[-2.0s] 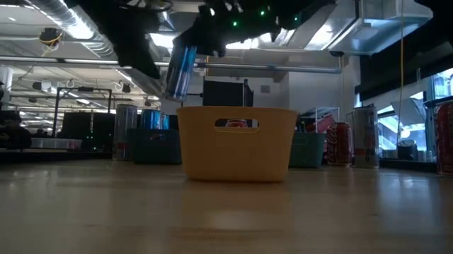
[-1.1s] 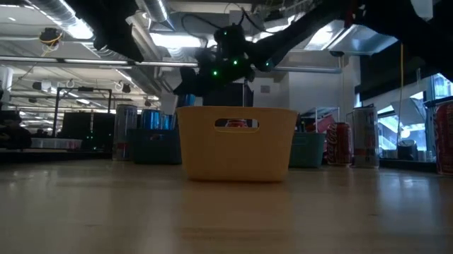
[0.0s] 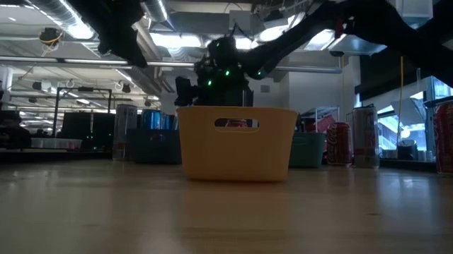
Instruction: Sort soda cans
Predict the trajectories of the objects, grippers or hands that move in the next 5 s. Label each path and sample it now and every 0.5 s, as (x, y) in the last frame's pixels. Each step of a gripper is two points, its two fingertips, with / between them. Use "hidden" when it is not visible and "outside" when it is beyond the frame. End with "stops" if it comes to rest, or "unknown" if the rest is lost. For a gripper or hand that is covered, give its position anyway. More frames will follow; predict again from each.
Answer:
robot's left gripper: (147, 67)/(147, 67) (149, 67)/(149, 67) (149, 67)/(149, 67) (149, 68)/(149, 67) (150, 67)/(150, 67) (160, 62)/(163, 54) (151, 24)/outside outside outside outside outside
robot's right gripper: (180, 103)/(191, 106) (177, 111)/(190, 113) (176, 109)/(190, 112) (178, 84)/(191, 88) (204, 57)/(212, 59) (230, 84)/(231, 87) (261, 74)/(263, 74) (264, 80)/(266, 80) (254, 72)/(257, 71) (243, 62)/(248, 61) (237, 54)/(242, 54)

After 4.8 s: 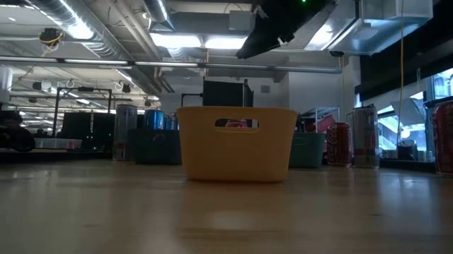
blue and silver slim can: hidden hidden hidden hidden hidden hidden hidden (145, 20) (164, 62) (170, 99) (172, 128)
robot's left gripper: outside outside outside outside outside outside outside outside (163, 57)/(170, 52) (169, 98)/(176, 97) (172, 120)/(177, 121)
robot's right gripper: (239, 57)/(244, 56) (236, 53)/(241, 54) (235, 53)/(240, 53) (235, 52)/(239, 53) (238, 55)/(240, 57) (249, 65)/(250, 64) (265, 80)/(263, 77) (266, 100)/(265, 95) (253, 93)/(255, 90) (250, 90)/(253, 89) (249, 89)/(251, 88)

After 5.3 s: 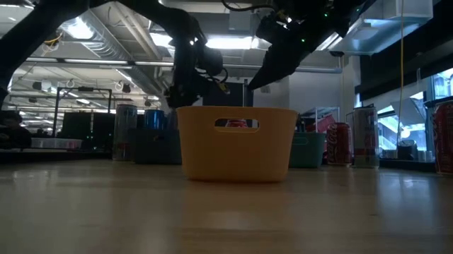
robot's left gripper: (175, 122)/(181, 124) (176, 114)/(183, 115) (169, 75)/(176, 74) (150, 79)/(157, 80) (146, 82)/(153, 85) (148, 82)/(156, 86) (141, 83)/(149, 86) (124, 90)/(138, 94) (120, 104)/(135, 106) (120, 119)/(134, 120) (121, 119)/(132, 120)

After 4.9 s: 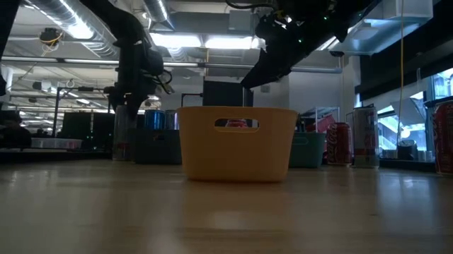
tall silver can with red band: (125, 133) (126, 126) (127, 88) (155, 67) (184, 47) (210, 49) (213, 69) (214, 100) (212, 121) (217, 124) (219, 124)
robot's left gripper: (121, 119)/(132, 120) (122, 112)/(131, 113) (121, 77)/(131, 76) (137, 44)/(146, 36) (171, 33)/(179, 19) (201, 30)/(210, 14) (201, 59)/(209, 51) (206, 84)/(213, 77) (204, 101)/(211, 96) (208, 101)/(215, 96) (211, 95)/(220, 88)
robot's right gripper: (243, 84)/(246, 86) (249, 86)/(252, 87) (284, 89)/(285, 92) (299, 93)/(296, 97) (322, 94)/(314, 97) (341, 95)/(330, 95) (336, 94)/(328, 92) (332, 93)/(326, 90) (335, 109)/(328, 104) (331, 108)/(325, 103) (331, 107)/(324, 102)

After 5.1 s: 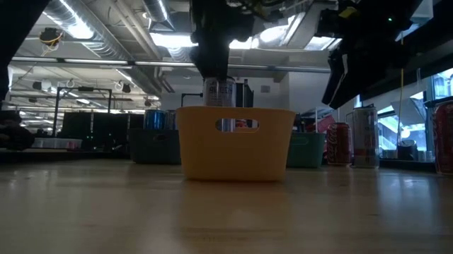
tall silver can with red band: (365, 137) (365, 137) (365, 137) (365, 137) (365, 137) (365, 137) (365, 137) (365, 137) (363, 133) (355, 125) (330, 109)
green plastic basket: (297, 150) (297, 150) (297, 150) (297, 150) (297, 150) (297, 150) (297, 150) (297, 150) (297, 150) (296, 150) (288, 150)
robot's left gripper: (213, 89)/(221, 81) (198, 46)/(204, 37) (172, 64)/(176, 57) (171, 73)/(174, 66) (177, 69)/(179, 64) stops
robot's right gripper: (331, 107)/(324, 102) (324, 102)/(321, 96) (332, 96)/(338, 93) (326, 79)/(333, 75) (329, 98)/(339, 95) (346, 109)/(356, 104) (351, 113)/(366, 108) (358, 124)/(372, 120) (355, 126)/(365, 123) (354, 110)/(364, 110) (321, 88)/(326, 93)

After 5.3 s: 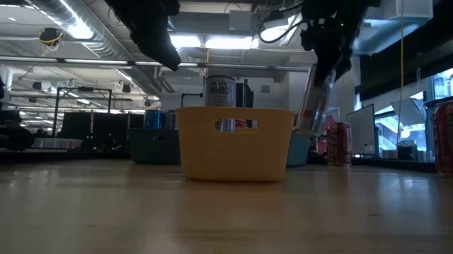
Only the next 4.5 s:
tall silver can with red band: (315, 99) (273, 67) (267, 93) (261, 116) (258, 121) (258, 121) (257, 118) (253, 121) (250, 124) (248, 126)
yellow plastic basket: (235, 144) (235, 144) (236, 144) (237, 144) (237, 144) (237, 144) (238, 144) (241, 144) (244, 144) (246, 144)
robot's right gripper: (316, 83)/(321, 89) (285, 47)/(283, 62) (270, 77)/(267, 89) (266, 103)/(264, 110) (264, 104)/(260, 111) (259, 98)/(255, 108) (254, 91)/(249, 102) (251, 97)/(249, 103) (251, 100)/(249, 103) (264, 85)/(260, 91)

